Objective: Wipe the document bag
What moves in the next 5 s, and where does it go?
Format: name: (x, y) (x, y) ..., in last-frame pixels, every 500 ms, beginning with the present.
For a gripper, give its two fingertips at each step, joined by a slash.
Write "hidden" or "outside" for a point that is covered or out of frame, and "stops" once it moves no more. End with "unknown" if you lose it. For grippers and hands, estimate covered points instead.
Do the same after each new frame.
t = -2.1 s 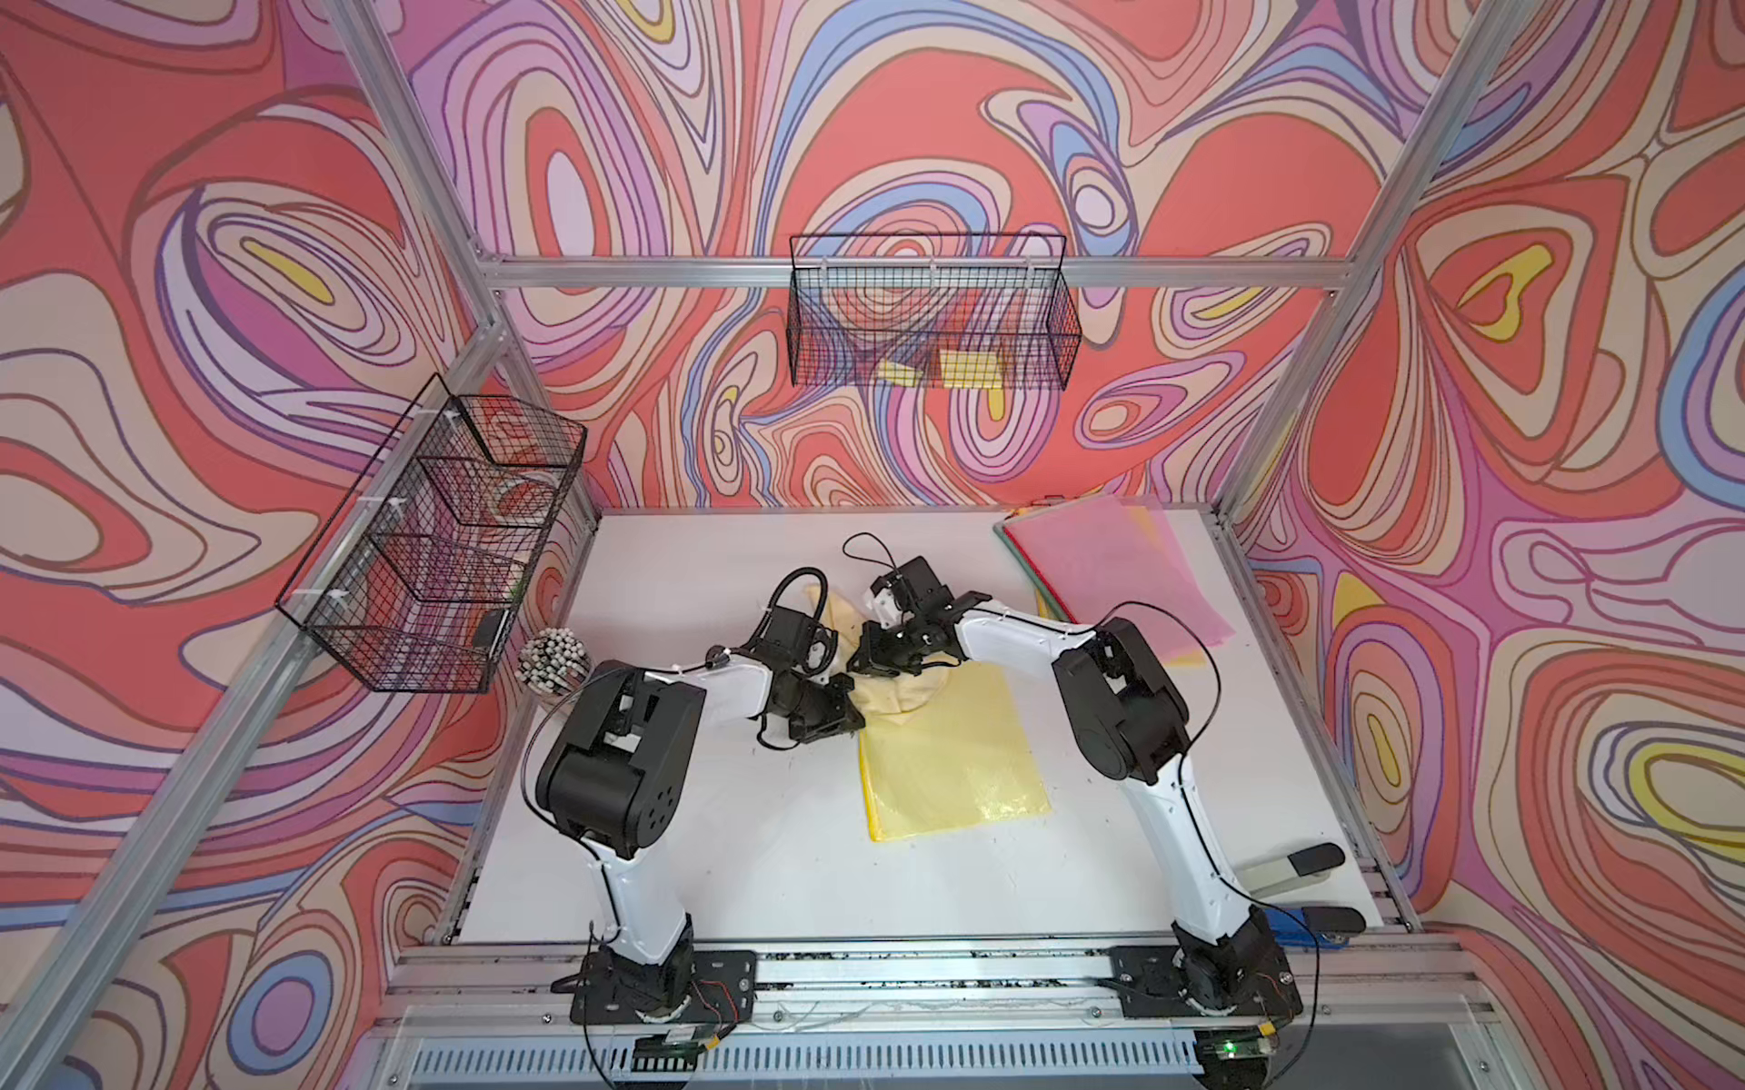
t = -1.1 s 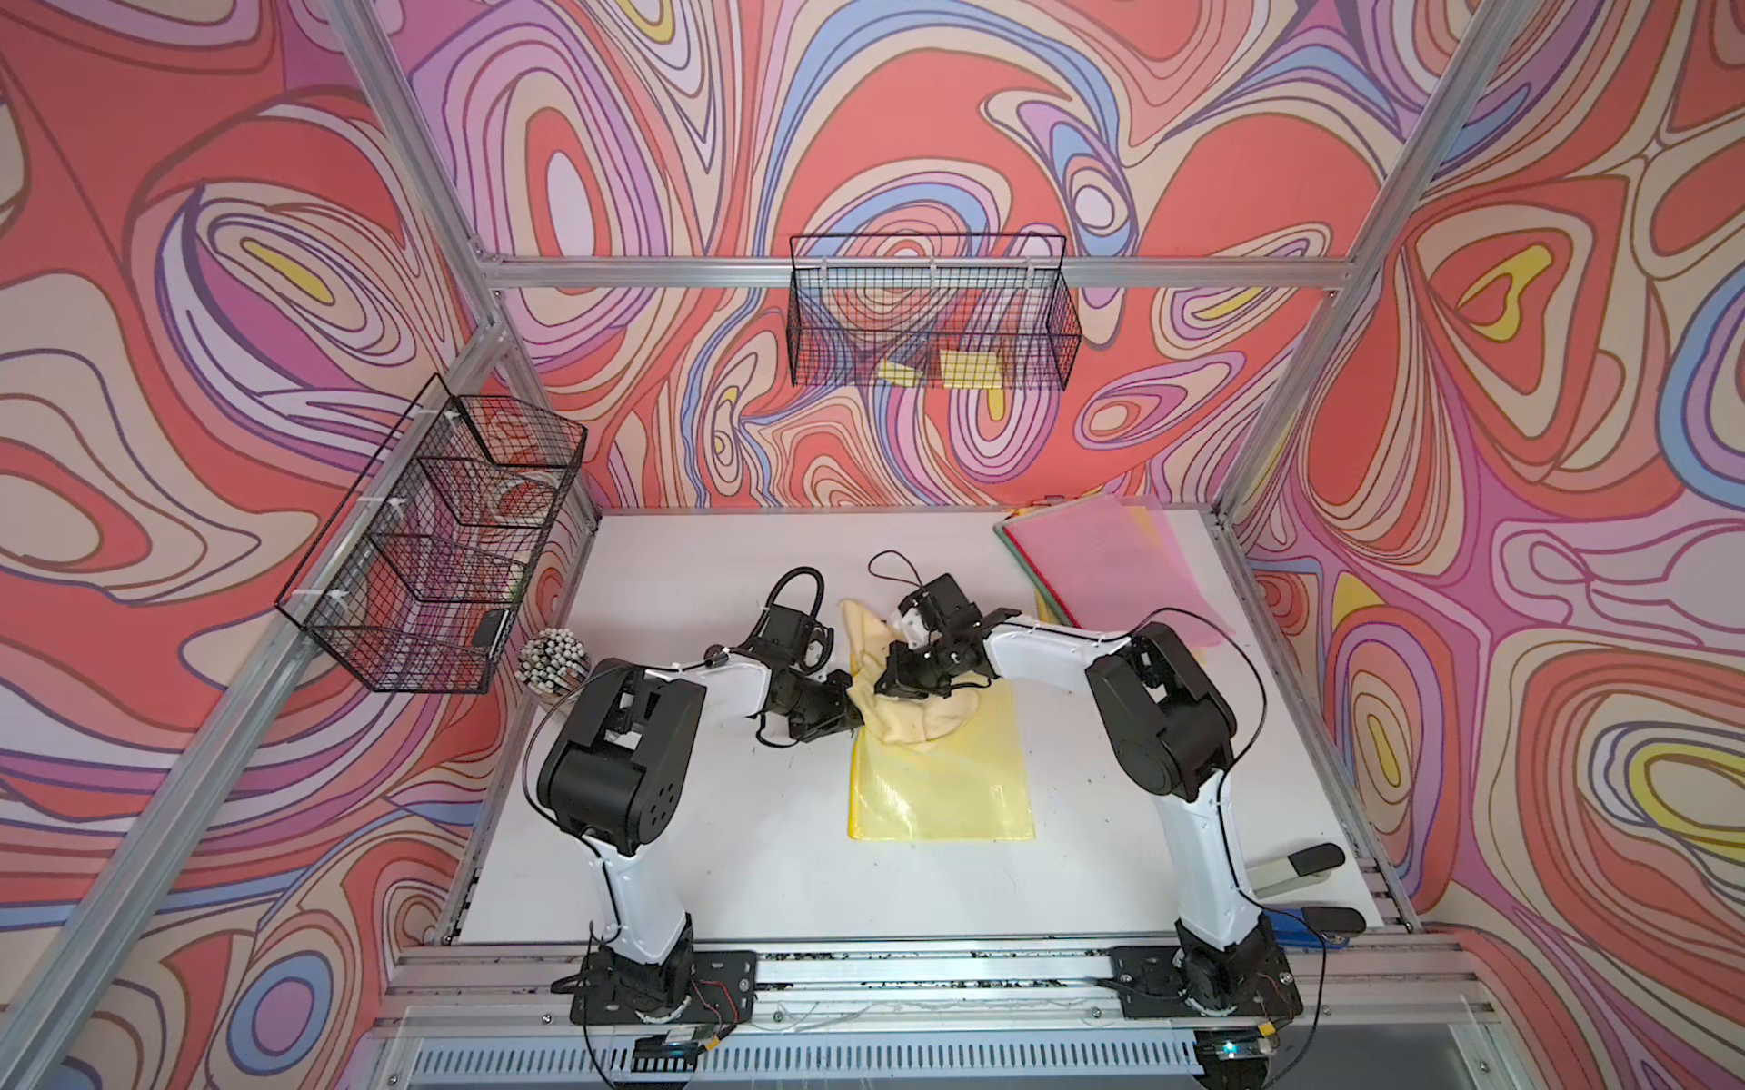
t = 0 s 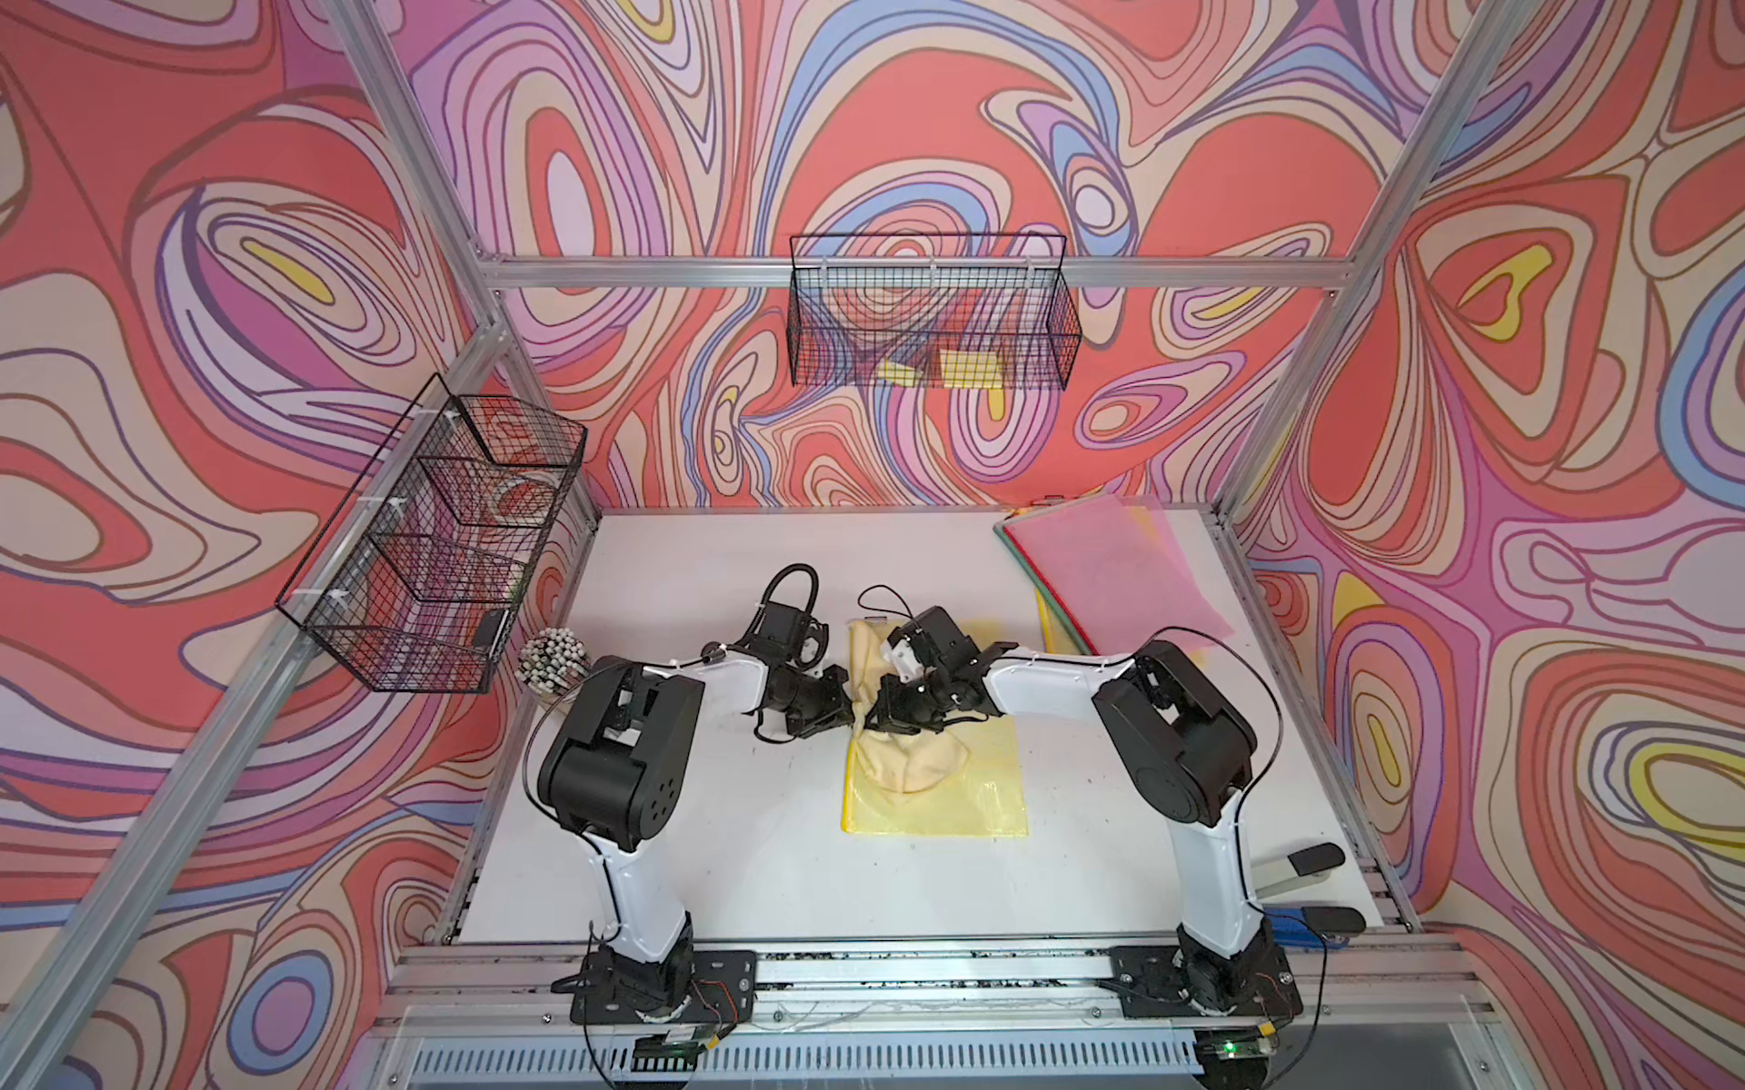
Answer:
yellow document bag: (933, 725) (935, 717) (930, 719) (929, 712) (925, 728) (919, 713) (914, 704) (902, 697) (884, 689) (886, 644) (969, 554)
pale yellow cloth: (908, 733) (1006, 700) (911, 755) (987, 741) (905, 780) (967, 779) (928, 798) (945, 802) (1026, 791) (1075, 801) (1083, 812)
robot's left gripper: (859, 717)/(859, 717) (859, 717)/(859, 716) (857, 716)/(858, 715) (858, 716)/(859, 715) (856, 710)/(857, 710) (849, 710)/(849, 710) (839, 709)/(839, 708) (839, 708)/(839, 707) (815, 713)/(816, 712) (828, 607)/(828, 606) (979, 516)/(980, 515)
robot's right gripper: (868, 725)/(868, 725) (983, 689)/(983, 689) (869, 746)/(869, 746) (975, 724)/(975, 724) (877, 772)/(877, 772) (966, 768)/(966, 768) (881, 786)/(881, 786) (935, 780)/(935, 780) (1035, 747)/(1035, 747) (1057, 795)/(1057, 795) (1062, 795)/(1062, 795)

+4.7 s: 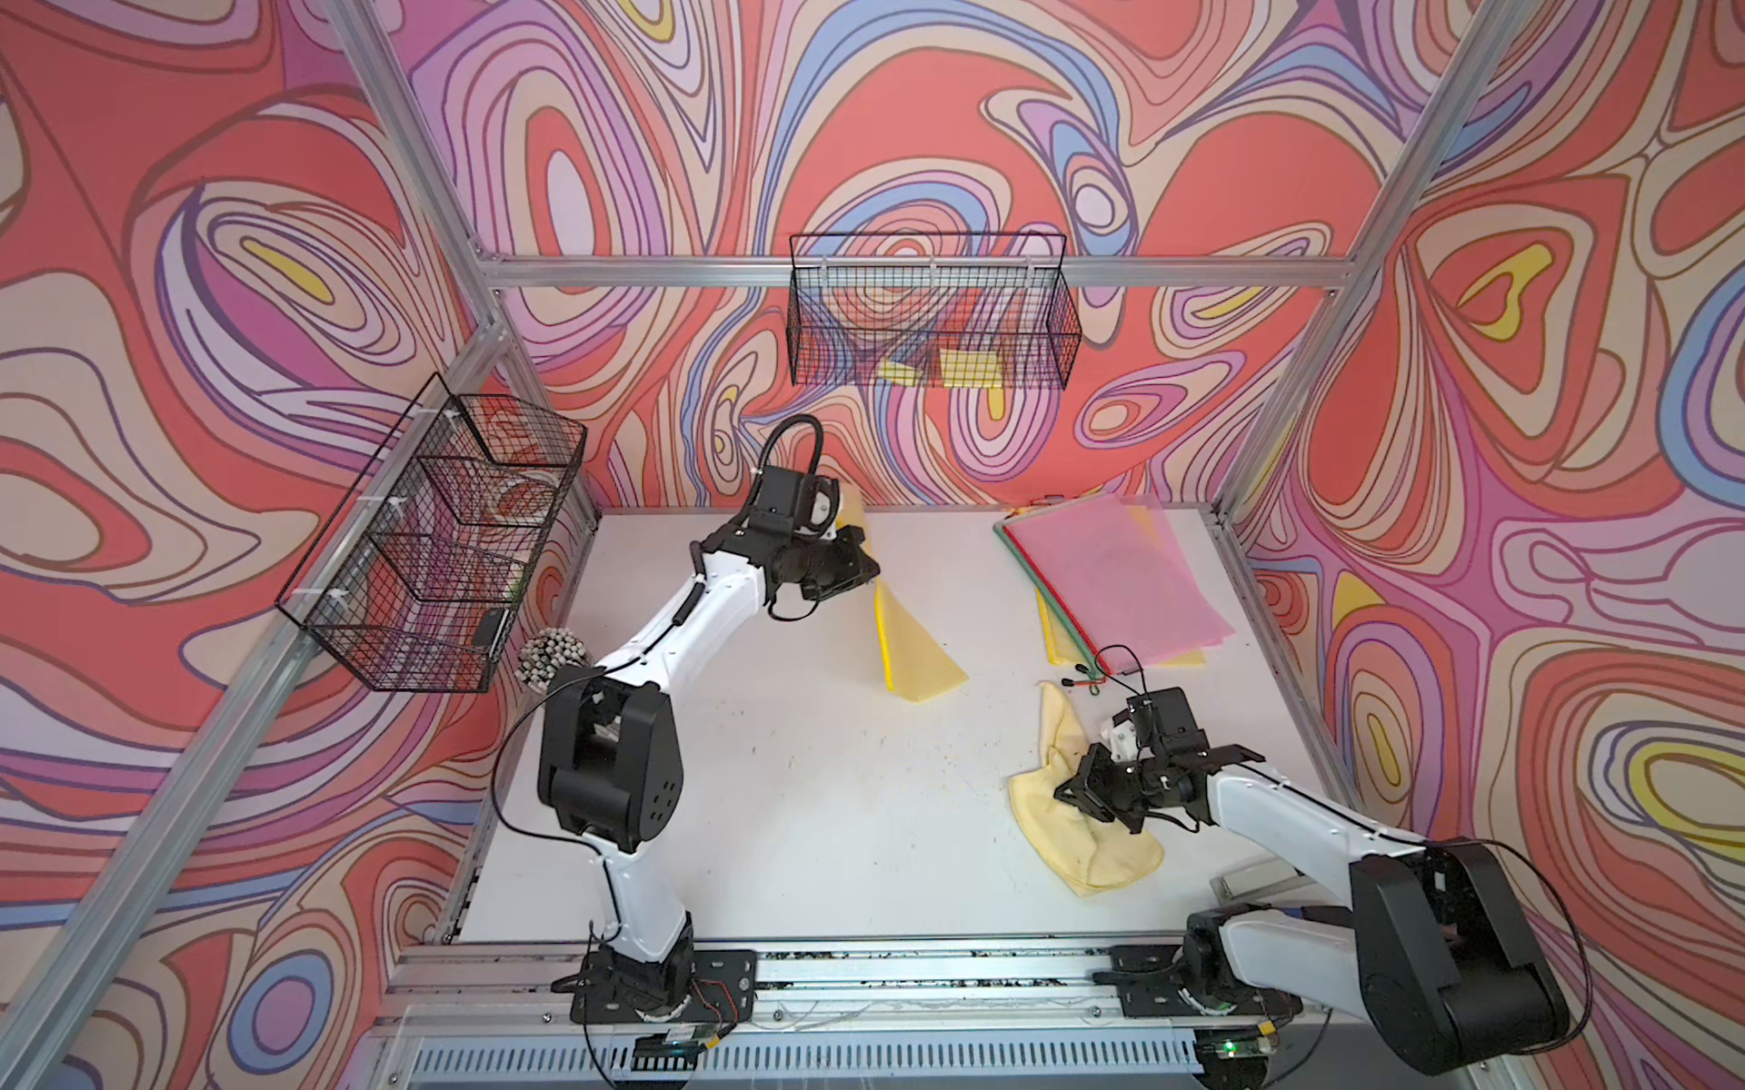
yellow document bag: (894, 616) (1006, 523) (1062, 545) (1096, 586) stops
pale yellow cloth: (1080, 812) (1084, 812) (1088, 813) (1091, 815) (1048, 785) (976, 689) (989, 635) (1050, 636) (1062, 654) (1075, 672) (1085, 687)
robot's left gripper: (877, 571)/(878, 571) (1009, 481)/(1009, 481) (1055, 477)/(1055, 477) (1031, 589)/(1032, 588) (996, 580)/(1043, 564) (813, 623)/(875, 614) (693, 642)/(763, 632) (668, 673)/(736, 671) (684, 669)/(747, 671) stops
robot's right gripper: (1059, 797)/(1059, 797) (1064, 793)/(1064, 793) (1068, 792)/(1068, 792) (1073, 795)/(1073, 795) (1064, 764)/(1064, 764) (952, 647)/(952, 647) (957, 614)/(1013, 628) (1100, 601)/(1169, 619) (1112, 632)/(1179, 644) (1130, 592)/(1197, 609) (1149, 608)/(1214, 629)

